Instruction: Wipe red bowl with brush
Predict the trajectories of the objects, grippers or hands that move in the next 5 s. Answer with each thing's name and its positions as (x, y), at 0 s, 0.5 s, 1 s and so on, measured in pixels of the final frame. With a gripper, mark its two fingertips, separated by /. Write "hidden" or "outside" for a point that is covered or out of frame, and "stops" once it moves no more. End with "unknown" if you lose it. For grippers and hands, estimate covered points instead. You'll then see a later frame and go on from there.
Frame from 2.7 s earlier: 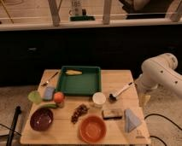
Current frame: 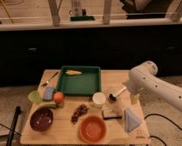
robot's right gripper: (133, 103)/(124, 86) (132, 102)/(122, 85) (132, 101)/(123, 85) (133, 101)/(124, 85) (134, 101)/(125, 86) (135, 102)/(126, 86) (135, 102)/(126, 87) (135, 102)/(127, 87) (129, 99)/(120, 85) (127, 98)/(117, 84) (127, 96)/(121, 87)

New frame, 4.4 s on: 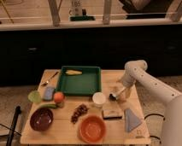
white dish brush with black bristles: (121, 91) (122, 91) (123, 90) (124, 90) (125, 90) (126, 89) (126, 90) (124, 93) (123, 96) (121, 99) (120, 102)
robot's right gripper: (127, 98)/(117, 84) (127, 97)/(120, 86) (126, 94)/(124, 91) (125, 93)/(125, 92) (127, 89)/(127, 88) (130, 88)/(130, 88) (133, 88)/(132, 87) (135, 89)/(134, 88) (136, 91)/(136, 90) (138, 94)/(137, 93) (138, 98)/(137, 97)

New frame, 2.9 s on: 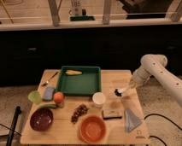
white dish brush with black bristles: (126, 89) (125, 92) (123, 95) (122, 98) (120, 101) (118, 104) (117, 107) (115, 110) (114, 113) (112, 116) (111, 119)
robot's right gripper: (132, 88)/(131, 87) (134, 89)/(134, 88) (136, 90)/(135, 89) (138, 93)/(137, 92) (138, 97)/(137, 96) (137, 101)/(136, 99) (133, 104)/(132, 103) (130, 107)/(129, 106) (126, 110)/(125, 109) (122, 112)/(122, 111) (118, 115)/(117, 113)

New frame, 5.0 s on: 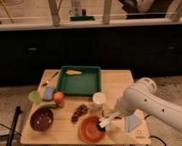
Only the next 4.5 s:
white dish brush with black bristles: (111, 119) (110, 120) (109, 121) (108, 122) (107, 122) (105, 123) (104, 124) (103, 125) (102, 126) (101, 127)
robot's right gripper: (118, 115)/(117, 113) (114, 116)/(113, 115) (111, 118)/(110, 117) (109, 119)/(108, 118) (107, 120)/(106, 119) (105, 121)/(104, 120) (102, 121)/(102, 120) (100, 122)/(99, 121) (100, 122)/(99, 121) (104, 123)/(103, 122)

